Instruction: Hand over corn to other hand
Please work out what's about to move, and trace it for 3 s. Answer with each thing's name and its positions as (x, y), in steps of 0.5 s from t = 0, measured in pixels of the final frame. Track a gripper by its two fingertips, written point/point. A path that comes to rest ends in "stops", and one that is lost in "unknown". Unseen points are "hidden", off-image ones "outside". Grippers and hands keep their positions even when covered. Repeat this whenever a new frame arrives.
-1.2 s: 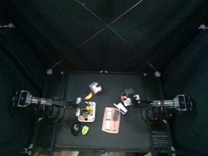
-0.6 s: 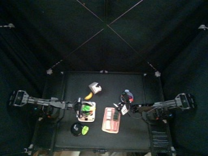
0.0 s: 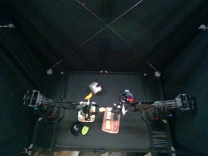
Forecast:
yellow toy corn: (102, 109) (106, 109) (108, 109) stops
left gripper: (101, 111)/(101, 107) (105, 112)/(105, 107) (108, 112)/(108, 107) (110, 112)/(108, 107) (110, 112)/(109, 107) (110, 112)/(109, 106) (110, 113)/(109, 105)

